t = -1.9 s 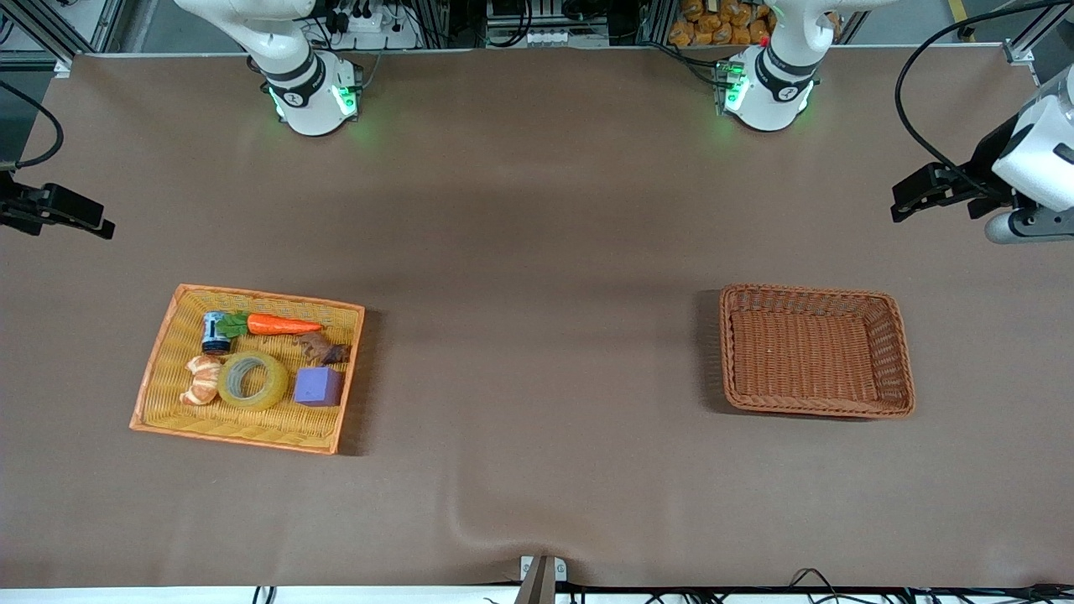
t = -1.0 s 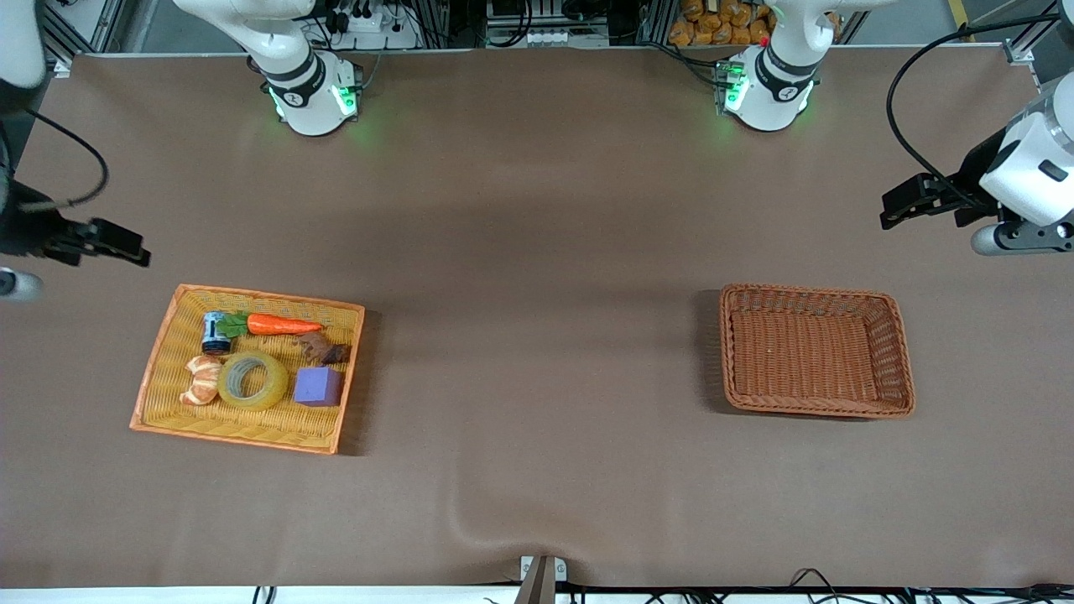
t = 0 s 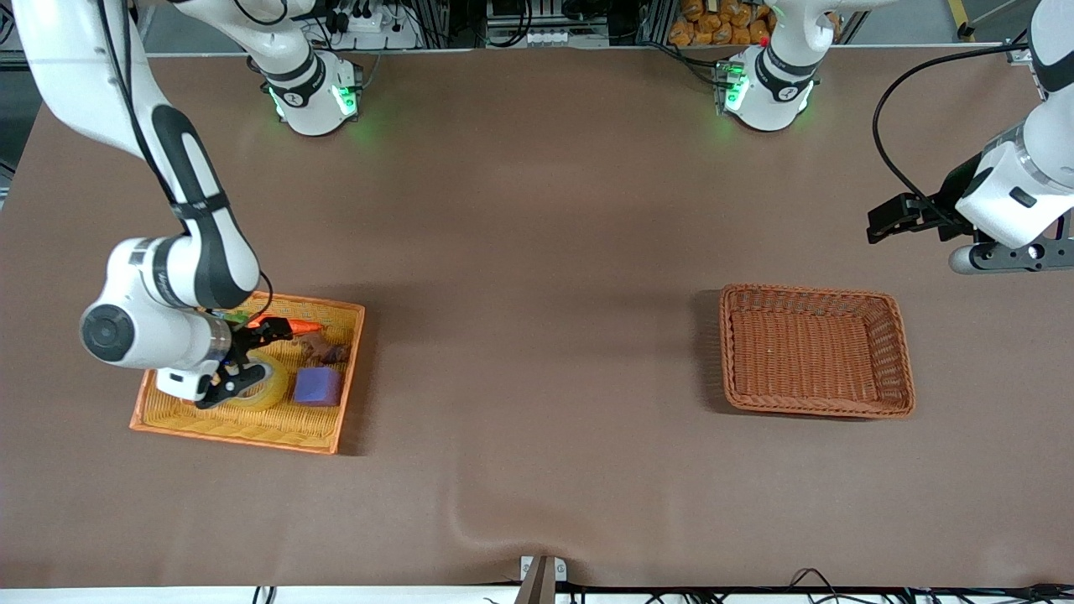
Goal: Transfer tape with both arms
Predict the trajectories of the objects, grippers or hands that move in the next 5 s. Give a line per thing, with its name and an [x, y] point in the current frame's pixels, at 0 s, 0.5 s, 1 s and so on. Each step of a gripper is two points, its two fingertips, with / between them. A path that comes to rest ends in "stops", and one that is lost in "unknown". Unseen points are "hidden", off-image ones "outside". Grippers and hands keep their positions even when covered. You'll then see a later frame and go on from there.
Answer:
yellow tape roll: [253, 381] [253, 381] [253, 381] [256, 378] [244, 373] [362, 329] [488, 293] [566, 277] stops
robot's left gripper: [872, 238]/[937, 235] [872, 240]/[937, 237] [870, 242]/[934, 239] [868, 243]/[932, 240] [868, 244]/[931, 241] [868, 244]/[932, 241] [868, 245]/[932, 242] [863, 251]/[926, 247] [851, 256]/[914, 254] [805, 266]/[863, 268] [729, 285]/[781, 286]
robot's right gripper: [246, 357]/[287, 335] [265, 359]/[287, 345] [264, 369]/[289, 353] [272, 364]/[283, 357] [265, 355]/[275, 348] [347, 320]/[358, 314] [520, 276]/[531, 273] [584, 271]/[594, 271] [574, 278]/[599, 279] [484, 283]/[533, 290] [358, 310]/[411, 320]

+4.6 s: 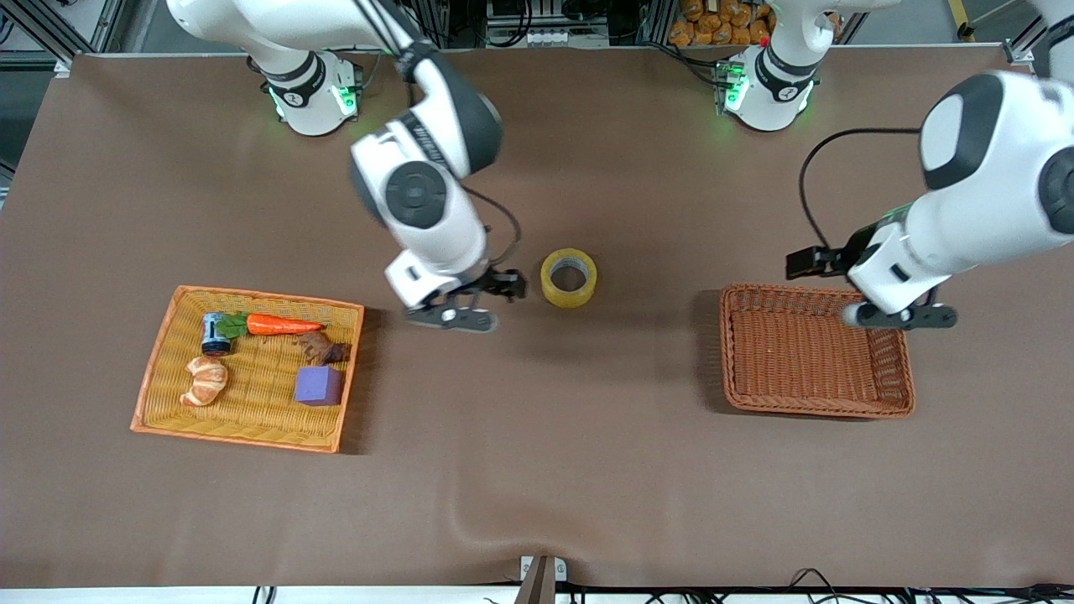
yellow tape roll: [569, 277] [569, 277] [569, 277] [569, 277] [569, 277] [569, 277] [569, 277] [584, 289] [690, 324] [754, 338] [785, 349]
robot's left gripper: [791, 273]/[847, 275] [710, 286]/[763, 286] [649, 284]/[699, 285] [608, 276]/[655, 281] [583, 269]/[627, 274] [572, 272]/[612, 276] [581, 274]/[596, 276] [593, 287]/[604, 287] [717, 323]/[728, 323] [799, 341]/[810, 343] [808, 350]/[831, 355]
robot's right gripper: [459, 290]/[510, 296] [330, 313]/[382, 324] [186, 318]/[245, 319] [84, 275]/[147, 275] [74, 258]/[139, 254] [65, 267]/[131, 264] [64, 268]/[130, 265] [65, 270]/[130, 267] [65, 270]/[130, 267] [64, 278]/[129, 276] [65, 289]/[130, 288]

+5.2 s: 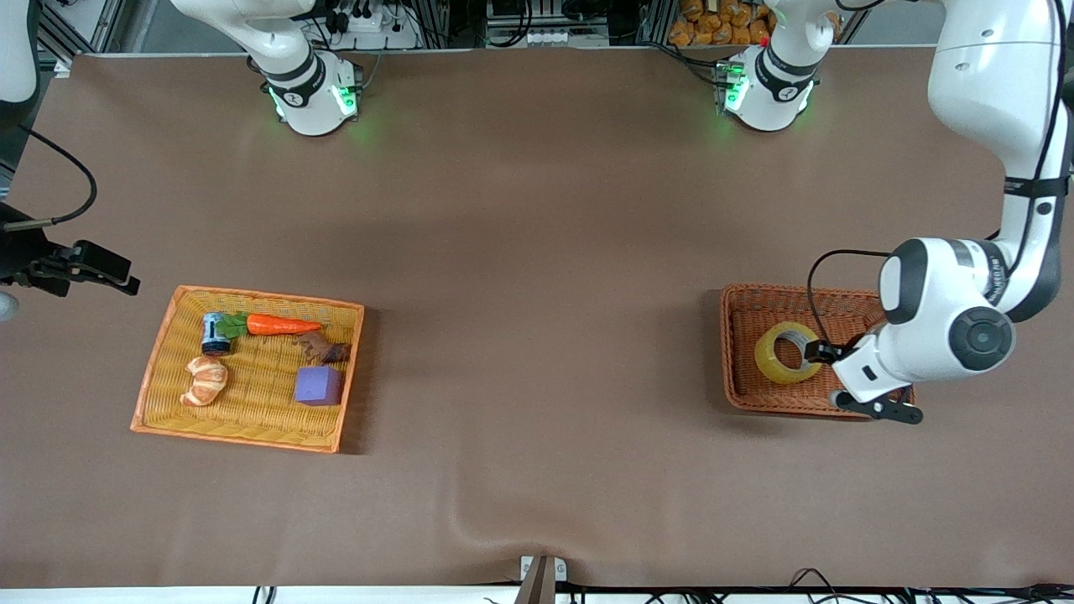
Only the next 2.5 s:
robot's left gripper: [813, 358]/[851, 366] [863, 327]/[927, 341] [911, 242]/[987, 251] [926, 217]/[1004, 224] [918, 203]/[994, 211] [934, 202]/[1009, 208]
robot's right gripper: [70, 290]/[134, 289] [76, 282]/[140, 281] [73, 256]/[137, 254] [77, 231]/[139, 229] [78, 216]/[141, 214] [68, 217]/[133, 216]

